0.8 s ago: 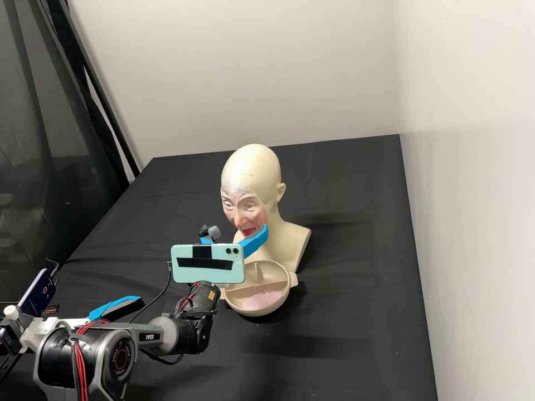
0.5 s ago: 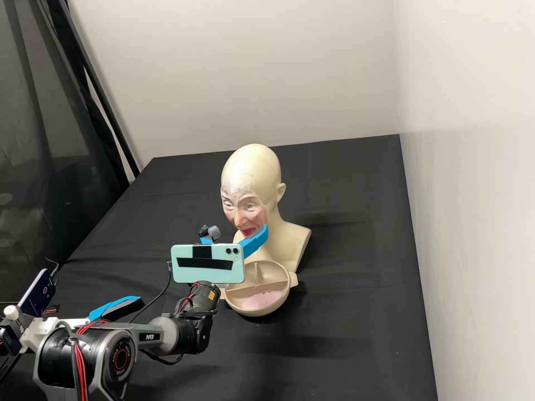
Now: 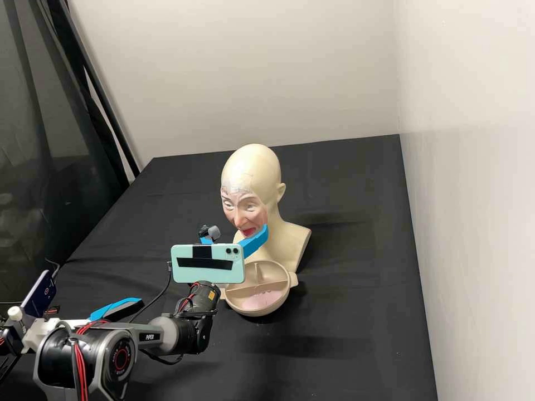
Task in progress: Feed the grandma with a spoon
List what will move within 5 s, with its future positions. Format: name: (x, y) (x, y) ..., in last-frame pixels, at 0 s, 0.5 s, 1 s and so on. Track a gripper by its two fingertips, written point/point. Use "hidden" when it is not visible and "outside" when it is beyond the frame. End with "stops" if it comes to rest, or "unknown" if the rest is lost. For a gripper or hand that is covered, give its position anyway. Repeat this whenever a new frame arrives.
left gripper: (142, 302)/(129, 349) (145, 283)/(135, 331) (151, 276)/(146, 325) (154, 278)/(149, 327) (155, 280)/(150, 329) (155, 282)/(150, 330) (155, 283)/(150, 332) (154, 282)/(148, 332) (153, 281)/(147, 330) (152, 281)/(146, 330) (153, 285)/(146, 334)
right gripper: (210, 228)/(266, 225) (210, 228)/(266, 225) (210, 228)/(266, 225) (210, 228)/(266, 225) (213, 235)/(269, 233) (217, 244)/(273, 242) (221, 253)/(277, 252) (229, 262)/(278, 263) (237, 272)/(278, 274) (245, 280)/(277, 283) (251, 281)/(271, 283)

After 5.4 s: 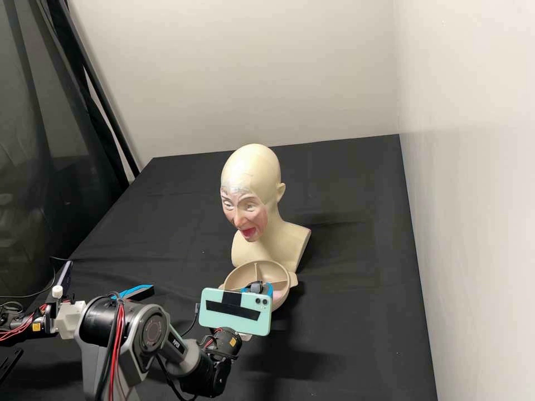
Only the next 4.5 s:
right gripper: (256, 282)/(267, 284) (254, 283)/(263, 284) (253, 280)/(263, 281) (252, 274)/(262, 275) (250, 260)/(260, 261) (248, 246)/(258, 246) (243, 233)/(254, 233) (236, 223)/(246, 223) (233, 220)/(243, 220) (232, 220)/(242, 220)

